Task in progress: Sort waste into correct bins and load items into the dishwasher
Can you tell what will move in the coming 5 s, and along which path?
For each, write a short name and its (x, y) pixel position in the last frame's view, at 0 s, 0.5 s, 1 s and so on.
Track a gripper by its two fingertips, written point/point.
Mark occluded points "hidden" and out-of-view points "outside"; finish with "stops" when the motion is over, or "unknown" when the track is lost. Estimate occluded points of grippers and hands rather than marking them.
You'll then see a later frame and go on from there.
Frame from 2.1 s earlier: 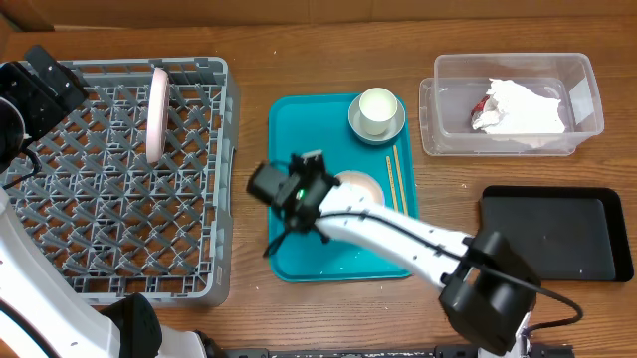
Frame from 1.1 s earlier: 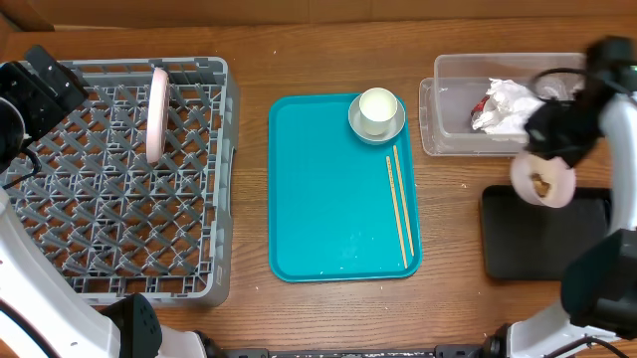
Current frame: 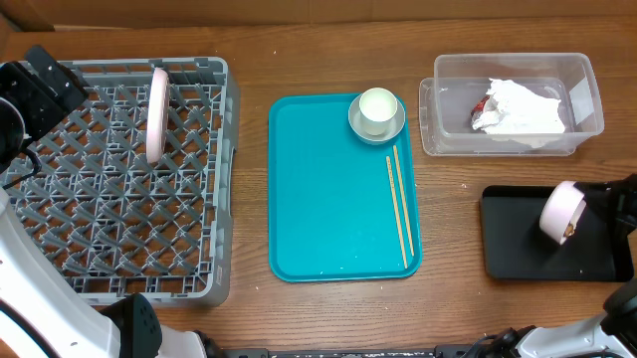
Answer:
small pink bowl: (562, 212) (557, 202) (566, 209) (573, 208) (580, 207) (585, 206) (583, 203) (582, 198) (570, 192) (542, 169) (548, 175)
white rice: (572, 223) (561, 237) (559, 247) (559, 246) (559, 245) stops
brown food scrap: (569, 230) (565, 224) (578, 266) stops
robot's right gripper: (575, 184)/(575, 184) (576, 180)/(576, 180) (588, 188)/(588, 188) (592, 182)/(592, 182) (597, 186)/(597, 186) (610, 191)/(610, 191) (615, 186)/(615, 187) (616, 184)/(616, 184) (594, 177)/(594, 177) (552, 149)/(552, 149) (554, 164)/(554, 164)

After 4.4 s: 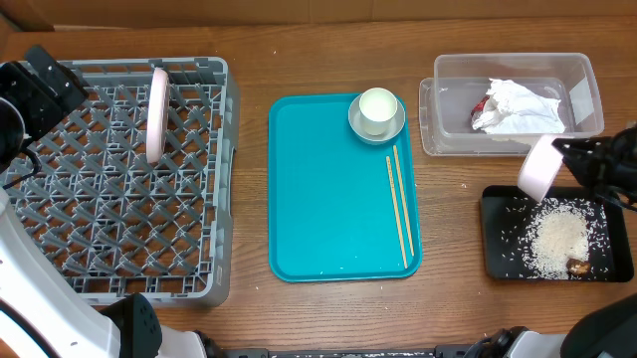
small pink bowl: (540, 168) (547, 174) (553, 179) (559, 185) (548, 170) hidden hidden hidden (312, 210) stops
robot's left gripper: (18, 124)/(73, 76) (18, 124)/(73, 76) (18, 125)/(73, 76) (18, 124)/(73, 76) (18, 125)/(73, 76) (18, 124)/(73, 76) (18, 124)/(73, 76) (18, 125)/(73, 75) (19, 125)/(73, 76) (19, 125)/(73, 76) (85, 98)/(129, 58)
robot's right gripper: (555, 143)/(555, 143) (559, 163)/(559, 163) (570, 160)/(570, 160) (587, 164)/(587, 164) (570, 145)/(570, 145) (450, 143)/(450, 143) (305, 191)/(305, 191) (302, 200)/(304, 200) (295, 203)/(322, 205) (444, 85)/(493, 118) (594, 83)/(626, 133)

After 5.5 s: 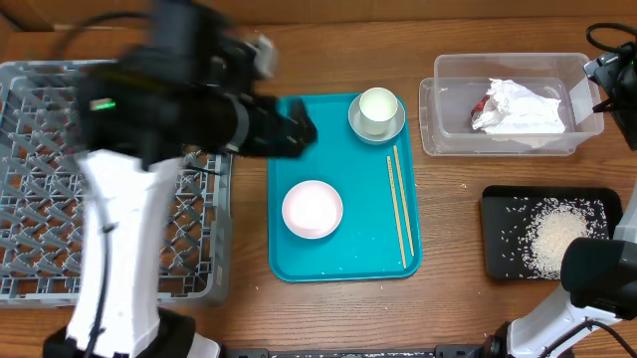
small pink bowl: (312, 210) (312, 210) (312, 210) (316, 211) hidden (181, 94) (109, 90) (90, 93) (88, 109) (86, 114) (75, 130)
robot's left gripper: (265, 141)/(318, 141) (326, 199)/(357, 206) (329, 211)/(357, 219) (338, 228)/(347, 231) (347, 204)/(347, 204) (244, 88)/(244, 88) (91, 73)/(91, 73) (76, 80)/(76, 80) (80, 99)/(80, 99) (80, 108)/(80, 108) (72, 155)/(71, 145)

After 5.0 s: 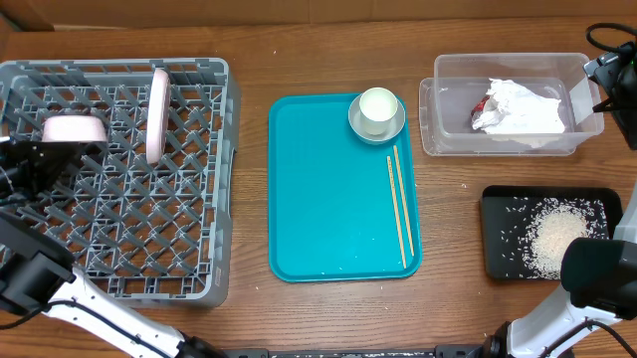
small pink bowl: (75, 130) (77, 140) (80, 148) stops
robot's left gripper: (72, 155)/(71, 145) (40, 115)/(40, 115) (71, 138)/(71, 138) (53, 152)/(53, 152) (176, 70)/(209, 47) (339, 135)/(395, 133) (375, 102)/(414, 114) (373, 83)/(401, 98) (386, 100)/(406, 115) (384, 112)/(400, 125) (392, 119)/(392, 119)

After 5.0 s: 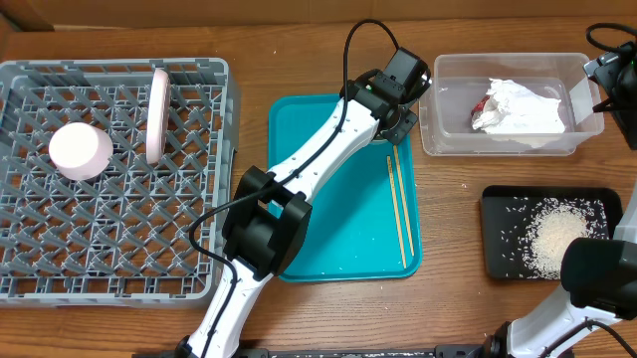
white cup: hidden hidden (150, 118) (91, 155) (92, 166) (97, 176) (93, 187) (84, 192) (80, 200) (83, 208) (83, 208)
robot's left gripper: (392, 119)/(392, 119) (382, 91)/(383, 91) (186, 80)/(187, 80) (60, 143)/(60, 143) (69, 160)/(69, 160) (79, 169)/(79, 169) (65, 188)/(65, 188) (63, 203)/(59, 195) (42, 205)/(39, 194) (61, 167)/(61, 167) (80, 175)/(80, 175)

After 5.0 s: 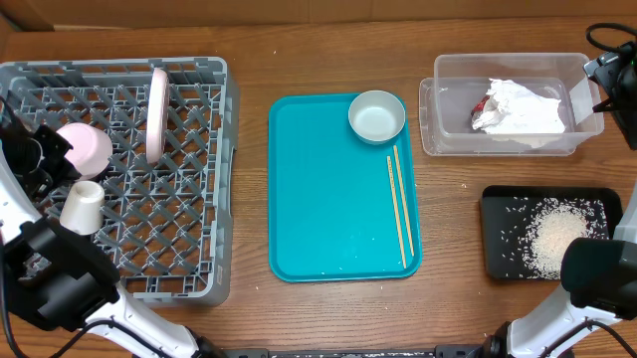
robot's left gripper: (80, 175)/(80, 175) (89, 188)/(89, 188) (62, 215)/(62, 215) (34, 173)/(35, 173) (68, 181)/(68, 181) (77, 202)/(77, 202) (33, 212)/(33, 212) (65, 190)/(65, 190) (60, 214)/(60, 214) (42, 221)/(42, 221) (101, 65)/(134, 29)

